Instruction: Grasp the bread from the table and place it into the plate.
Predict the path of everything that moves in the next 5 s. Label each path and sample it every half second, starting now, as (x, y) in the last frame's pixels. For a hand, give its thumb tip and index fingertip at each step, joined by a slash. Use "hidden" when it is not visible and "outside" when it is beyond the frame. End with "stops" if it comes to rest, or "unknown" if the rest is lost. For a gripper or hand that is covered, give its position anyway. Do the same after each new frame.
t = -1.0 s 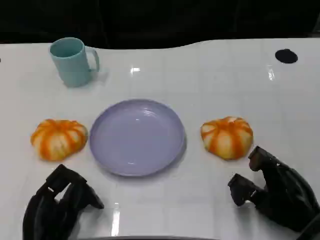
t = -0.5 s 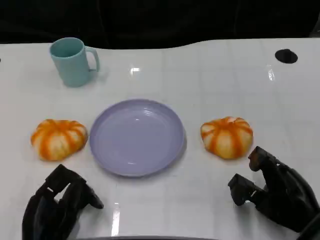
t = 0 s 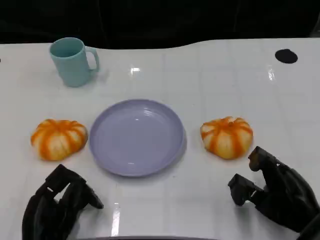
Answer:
orange-striped bread roll: (226, 137) (226, 137) (226, 137) (226, 137) (226, 137) (226, 137) (226, 137) (226, 137) (226, 136) (226, 127) (226, 119)
right robot hand: (239, 203)/(254, 168) (241, 199)/(254, 164) (249, 188)/(247, 146) (258, 177)/(240, 128) (256, 179)/(231, 124) (245, 173)/(216, 121) (244, 170)/(215, 122) (241, 168)/(214, 123) (232, 165)/(207, 125) (225, 154)/(209, 130) (217, 144)/(211, 135)

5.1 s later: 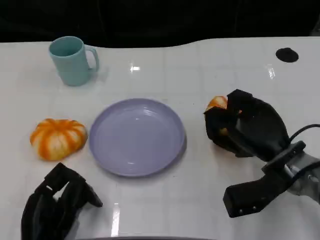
orange-striped bread roll: (226, 117) (211, 109) (162, 109) (134, 115) (131, 117) (129, 123) (126, 137) (124, 149) stops
right robot hand: (216, 142)/(211, 136) (203, 134)/(199, 128) (157, 132)/(152, 126) (128, 140)/(121, 134) (126, 141)/(114, 130) (130, 140)/(114, 121) (141, 137)/(124, 105) (159, 136)/(141, 99) (189, 154)/(180, 125) (215, 186)/(223, 150) (240, 205)/(253, 169)

